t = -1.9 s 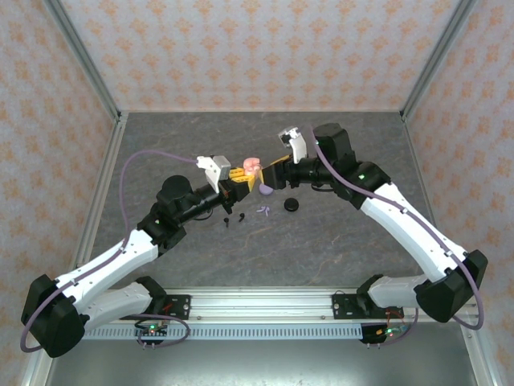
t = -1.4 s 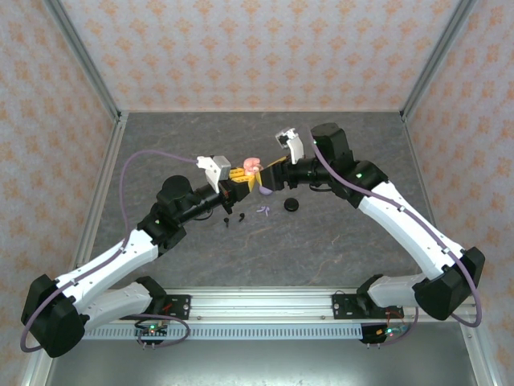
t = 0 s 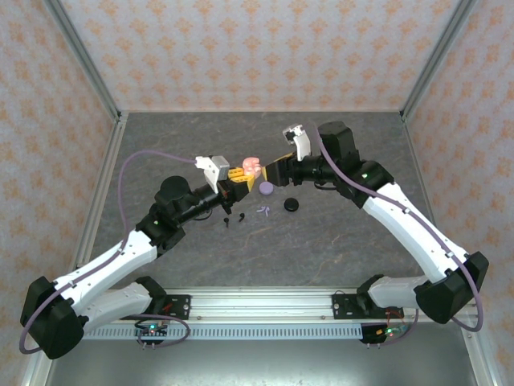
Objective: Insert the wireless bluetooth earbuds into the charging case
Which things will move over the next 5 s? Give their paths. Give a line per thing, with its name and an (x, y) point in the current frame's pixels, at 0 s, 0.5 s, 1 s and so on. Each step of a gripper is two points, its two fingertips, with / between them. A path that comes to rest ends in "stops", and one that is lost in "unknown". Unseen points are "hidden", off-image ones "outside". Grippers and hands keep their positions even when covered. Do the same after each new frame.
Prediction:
pink charging case: (252, 168) (252, 168) (252, 168) (252, 168) (252, 168) (253, 169) (254, 172) (255, 174) (256, 178) (256, 178) (242, 168)
robot's left gripper: (250, 173)/(253, 176) (250, 173)/(253, 176) (250, 173)/(253, 176) (251, 174)/(253, 176) (251, 174)/(253, 176) (252, 178)/(254, 181) (254, 180)/(256, 183) (254, 181)/(256, 184) (255, 181)/(257, 184) (254, 180)/(256, 183) (235, 171)/(238, 171)
robot's right gripper: (263, 170)/(274, 164) (261, 172)/(271, 166) (259, 172)/(269, 166) (257, 173)/(267, 166) (256, 173)/(266, 166) (261, 169)/(271, 161) (254, 177)/(259, 169) (254, 177)/(259, 170) (257, 177)/(261, 169) (264, 168)/(274, 159) (292, 161)/(316, 160)

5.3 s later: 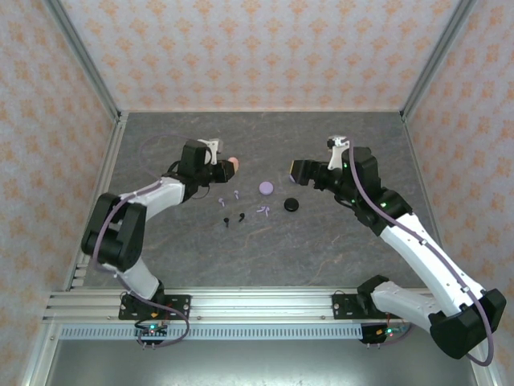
pink charging case: (232, 165) (241, 173) stops
robot's left gripper: (231, 168)/(234, 168) (239, 176)/(241, 175) (233, 176)/(244, 172) (215, 159)/(230, 156) (181, 159)/(205, 158) (177, 165)/(201, 163) (177, 168)/(202, 166) stops
robot's right gripper: (295, 164)/(319, 164) (297, 168)/(322, 170) (299, 175)/(325, 176) (299, 183)/(328, 181) (287, 194)/(311, 191) (272, 191)/(290, 188) (273, 197)/(289, 194) (277, 204)/(293, 200) (278, 211)/(293, 205) (279, 218)/(294, 210) (281, 217)/(298, 207)

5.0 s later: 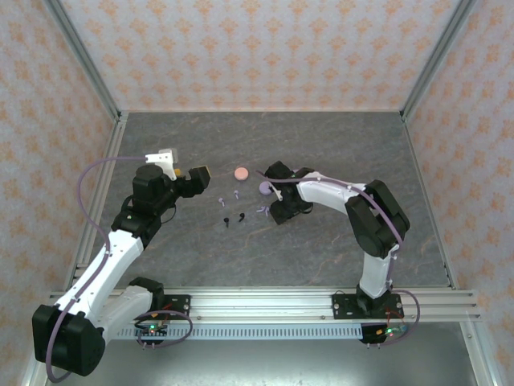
black charging case: hidden hidden hidden (285, 162) (283, 163) (281, 164) (281, 165) (276, 166) (268, 169) stops
robot's left gripper: (180, 171)/(204, 168) (180, 171)/(204, 168) (181, 171)/(205, 168) (198, 154)/(218, 155) (249, 153)/(262, 159) (270, 164)/(279, 167) (274, 165)/(280, 166) (278, 168)/(281, 169) (267, 168)/(269, 170) (260, 171)/(262, 174) (262, 172)/(264, 175)
robot's right gripper: (281, 217)/(298, 208) (281, 219)/(296, 209) (282, 215)/(291, 210) (281, 179)/(291, 171) (282, 165)/(290, 155) (279, 170)/(286, 158) (278, 170)/(286, 158) (278, 174)/(288, 159) (287, 178)/(307, 153) (277, 167)/(292, 150) (272, 167)/(286, 153)

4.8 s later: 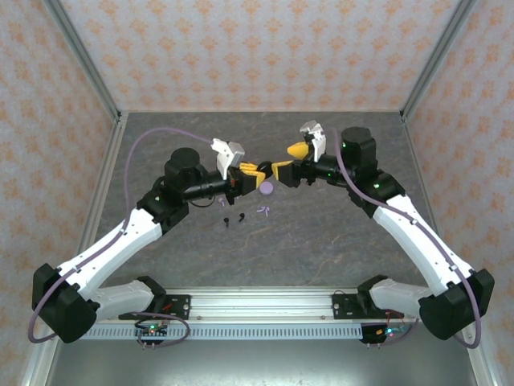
black charging case: (265, 170) (266, 171) (265, 169) (235, 163) (199, 155) (185, 157) (179, 157) (179, 157) (184, 158) (193, 159) (216, 169)
robot's left gripper: (261, 172)/(263, 174) (262, 174)/(263, 176) (263, 174)/(264, 177) (241, 173)/(243, 176) (199, 159)/(202, 160) (180, 160)/(182, 160) (180, 160)/(182, 160) (180, 160)/(182, 160) (180, 160)/(182, 160) (185, 161)/(187, 161) (216, 175)/(218, 177)
robot's right gripper: (274, 166)/(288, 151) (269, 162)/(283, 149) (268, 159)/(283, 147) (286, 171)/(299, 165) (248, 212)/(259, 208) (220, 220)/(230, 215) (222, 221)/(232, 215) (224, 224)/(231, 219) (226, 222)/(231, 219) (233, 209)/(236, 206) (243, 171)/(246, 168)

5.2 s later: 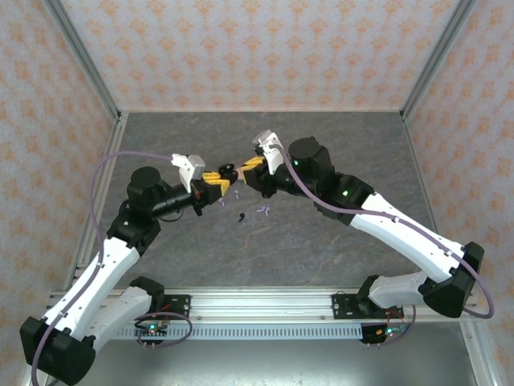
black charging case: (228, 175) (237, 175) (240, 175) (240, 175) (241, 176) (241, 176) (241, 176) (241, 174) (239, 174) (233, 174) (229, 174)
robot's left gripper: (225, 179)/(227, 181) (235, 181)/(236, 183) (238, 180)/(239, 183) (239, 181)/(241, 184) (240, 182)/(241, 185) (239, 182)/(241, 184) (239, 182)/(241, 184) (239, 180)/(241, 182) (239, 180)/(241, 182) (230, 180)/(232, 183) (226, 180)/(227, 183)
robot's right gripper: (243, 169)/(246, 166) (238, 173)/(241, 170) (241, 170)/(244, 167) (243, 171)/(247, 167) (241, 171)/(245, 167) (240, 175)/(243, 171) (237, 178)/(243, 170) (237, 175)/(248, 163) (242, 168)/(256, 155) (266, 174)/(280, 172) (241, 207)/(252, 205)

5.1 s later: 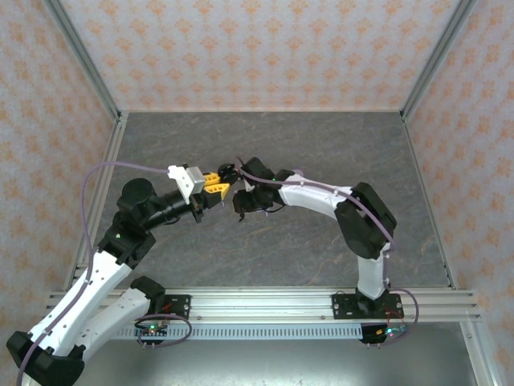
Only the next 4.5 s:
black charging case: (228, 174) (227, 174) (227, 174) (227, 175) (226, 175) (226, 175) (229, 173) (231, 170) (241, 171) (252, 174)
black earbud: (229, 175) (228, 175) (228, 176) (228, 176) (227, 177) (227, 177) (230, 174) (232, 172) (242, 173) (253, 176)
black earbud: (242, 217) (242, 217) hidden hidden (254, 220) (252, 220) hidden hidden hidden hidden
robot's left gripper: (225, 180)/(227, 183) (225, 180)/(227, 183) (225, 181)/(227, 184) (225, 181)/(227, 184) (224, 181)/(226, 184) (223, 182)/(225, 185) (223, 181)/(225, 184) (225, 178)/(227, 181) (239, 177)/(241, 180) (252, 182)/(253, 184)
robot's right gripper: (238, 207)/(249, 205) (236, 213)/(245, 211) (239, 216)/(247, 213) (252, 219)/(259, 216) (247, 212)/(255, 209) (249, 217)/(256, 214) (250, 217)/(255, 215) (259, 206)/(264, 204) (276, 169)/(281, 166) (267, 164)/(271, 159)

